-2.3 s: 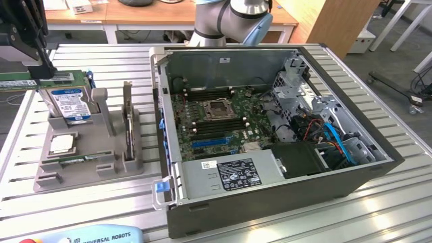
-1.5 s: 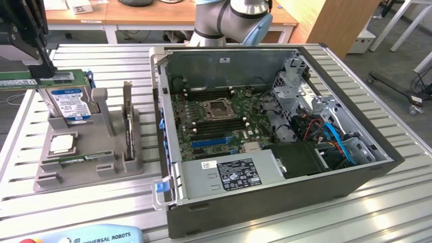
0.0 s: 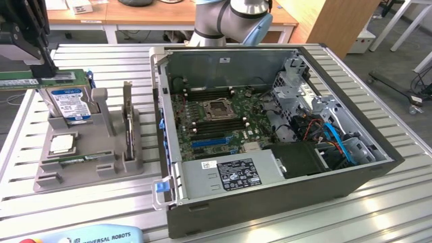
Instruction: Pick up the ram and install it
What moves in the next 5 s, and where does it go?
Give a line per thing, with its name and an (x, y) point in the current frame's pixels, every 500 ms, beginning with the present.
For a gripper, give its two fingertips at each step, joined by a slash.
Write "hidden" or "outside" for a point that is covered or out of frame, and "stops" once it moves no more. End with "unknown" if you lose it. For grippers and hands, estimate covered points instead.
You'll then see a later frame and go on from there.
green RAM stick: (28, 80) (34, 80) (40, 80) (45, 80) (48, 79) (50, 79) (53, 79) (54, 79) (55, 79) stops
gripper: (48, 74)/(48, 75) (53, 74)/(53, 75) (59, 74)/(59, 74) (65, 74)/(64, 74) (69, 74)/(68, 74) (71, 73)/(71, 74) (73, 73)/(73, 74) (74, 73)/(74, 74) stops

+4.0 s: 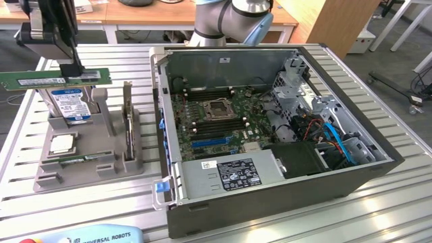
green RAM stick: (55, 79) (57, 79) (58, 79) (60, 79) (62, 79) (67, 78) (73, 78) (79, 78) (85, 78) (92, 77) (100, 77)
gripper: (74, 73)/(74, 74) (76, 73)/(76, 74) (77, 73)/(76, 74) (78, 73)/(78, 74) (82, 73)/(82, 74) (86, 73)/(86, 73) (92, 73)/(92, 73) (98, 72)/(98, 73) (104, 72)/(104, 73) (111, 72)/(111, 73) (119, 72)/(119, 72)

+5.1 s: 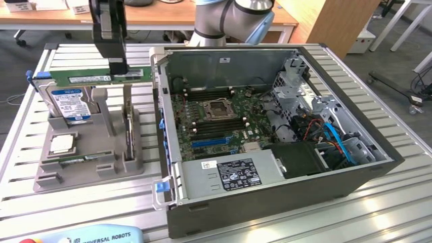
green RAM stick: (102, 77) (110, 76) (118, 76) (126, 76) (134, 76) (142, 75) (150, 75) (159, 75) (168, 74) (176, 74) (186, 73)
gripper: (120, 72)/(120, 72) (128, 71)/(128, 72) (135, 71)/(135, 72) (143, 71)/(143, 71) (150, 70)/(150, 71) (158, 70)/(158, 71) (165, 70)/(165, 70) (174, 69)/(174, 70) (183, 69)/(183, 70) (192, 69)/(192, 69) (200, 68)/(200, 69)

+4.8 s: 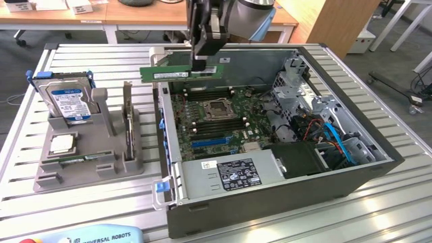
green RAM stick: (182, 74) (191, 73) (200, 73) (208, 73) (216, 72) (223, 72) (227, 72) (228, 72) (229, 72) (233, 72) (236, 71)
gripper: (197, 69)/(197, 69) (205, 68)/(205, 69) (214, 68)/(214, 68) (222, 67)/(223, 68) (230, 67)/(230, 68) (237, 67)/(237, 67) (242, 67)/(242, 67) (242, 67)/(242, 67) (242, 67)/(243, 67) (248, 66)/(248, 67) (250, 66)/(250, 67)

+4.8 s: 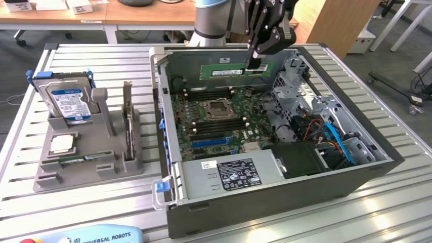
green RAM stick: (236, 72) (236, 71) (236, 70) (236, 70) (235, 69) (235, 68) (233, 66) (232, 64) (231, 62) stops
gripper: (250, 66)/(250, 67) (250, 66)/(250, 67) (250, 66)/(250, 67) (250, 65)/(250, 66) (249, 63)/(249, 64) (248, 63)/(249, 64) (248, 62)/(248, 62) (246, 59)/(246, 59) (244, 55)/(244, 56) stops

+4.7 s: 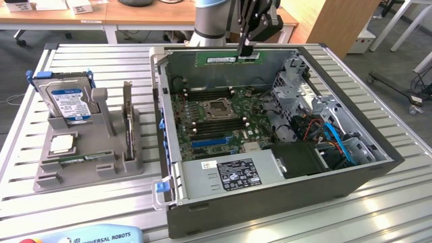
green RAM stick: (230, 59) (230, 59) (229, 60) (229, 61) (229, 62) (228, 64) (228, 66) (227, 69) stops
gripper: (243, 54)/(243, 54) (243, 55)/(243, 56) (242, 57)/(242, 57) (242, 57)/(242, 57) (242, 57)/(242, 57) (242, 59)/(242, 59) (241, 61)/(241, 61) (240, 64)/(240, 64) stops

